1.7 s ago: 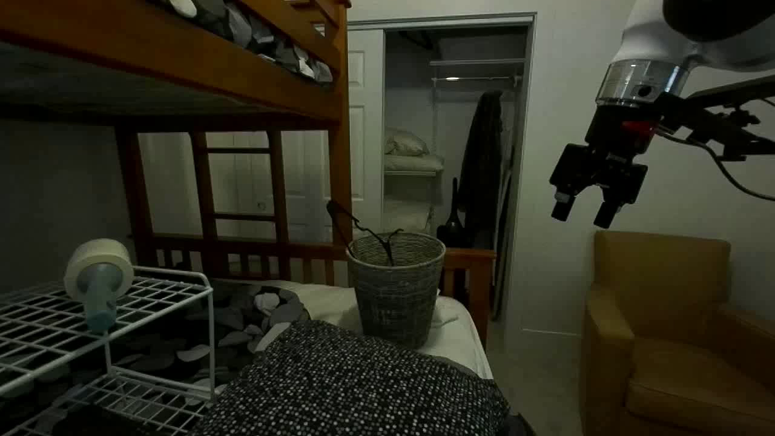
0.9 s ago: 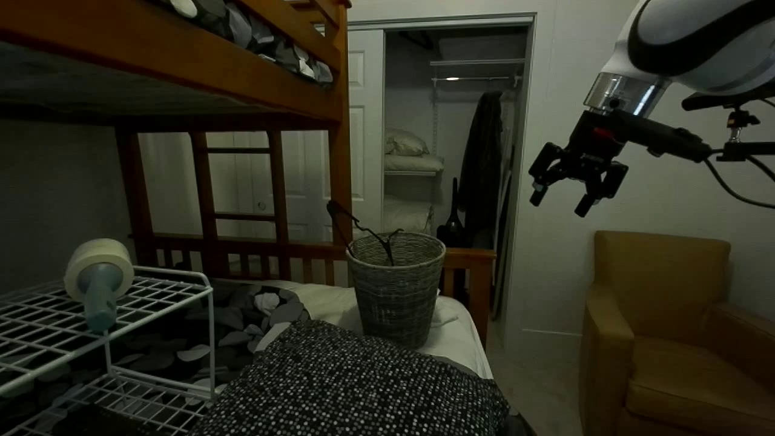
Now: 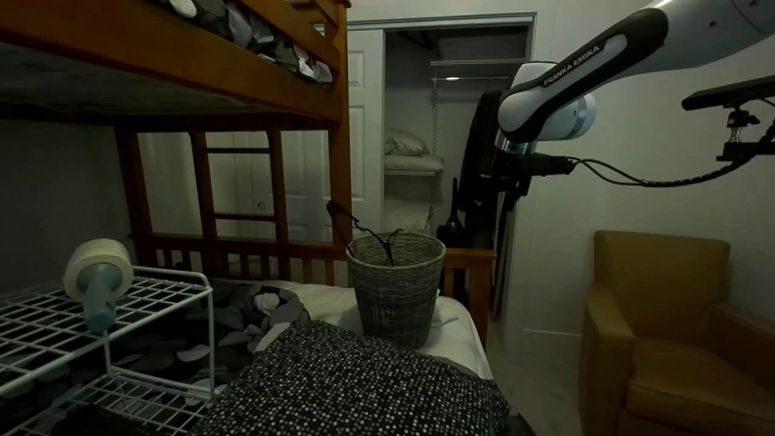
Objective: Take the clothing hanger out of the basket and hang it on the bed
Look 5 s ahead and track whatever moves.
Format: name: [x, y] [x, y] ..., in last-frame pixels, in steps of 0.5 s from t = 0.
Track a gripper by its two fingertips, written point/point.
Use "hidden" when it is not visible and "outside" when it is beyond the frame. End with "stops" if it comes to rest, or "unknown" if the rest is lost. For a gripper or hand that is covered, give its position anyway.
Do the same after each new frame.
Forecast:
black clothes hanger: [371, 257] [371, 257] [371, 257] [371, 257] [371, 257] [371, 257] [371, 257] [371, 257] [373, 256] [376, 249] [372, 217]
gripper: [508, 210]/[480, 213] [507, 208]/[479, 211] [473, 210]/[444, 206] [428, 211]/[401, 204] [429, 219]/[401, 212] [422, 243]/[396, 236] [419, 239]/[395, 231] [415, 233]/[392, 224] [408, 244]/[395, 239] [398, 236]/[396, 235] [387, 205]/[385, 205]

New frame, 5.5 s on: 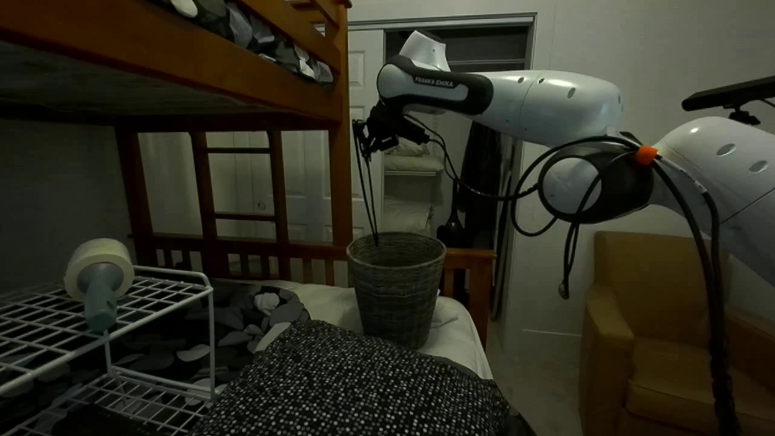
black clothes hanger: [366, 177] [340, 159] [330, 152] [321, 155] [328, 147] [337, 111] [345, 75] [343, 89] [322, 107] stops
gripper: [367, 157]/[365, 156] [332, 129]/[329, 127] [331, 126]/[328, 125] [306, 129]/[303, 128] [302, 123]/[299, 123] [310, 70]/[308, 71] [312, 39]/[309, 39] [312, 54]/[310, 53] [280, 77]/[278, 77] [276, 70]/[274, 70] [278, 68]/[276, 68]

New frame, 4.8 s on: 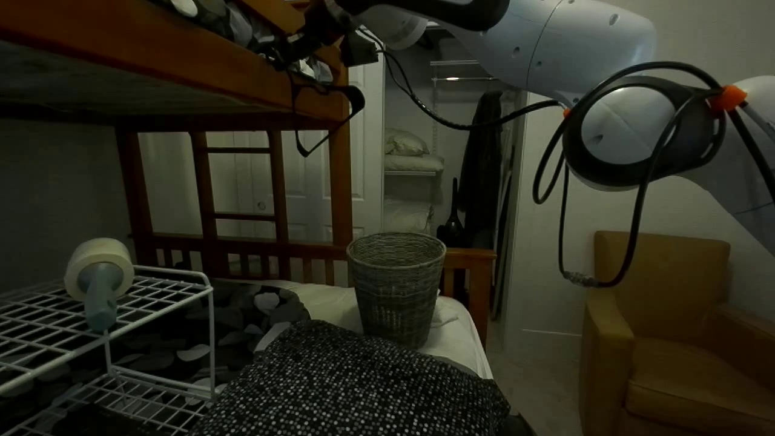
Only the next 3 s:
black clothes hanger: [320, 105] [318, 101] [311, 96] [303, 98] [294, 108] [265, 111] [270, 115]
gripper: [278, 69]/[276, 69] [278, 67]/[276, 67] [268, 41]/[266, 42] [258, 46]/[256, 45] [255, 68]/[253, 67] [249, 68]/[240, 64] [277, 36]/[260, 39]

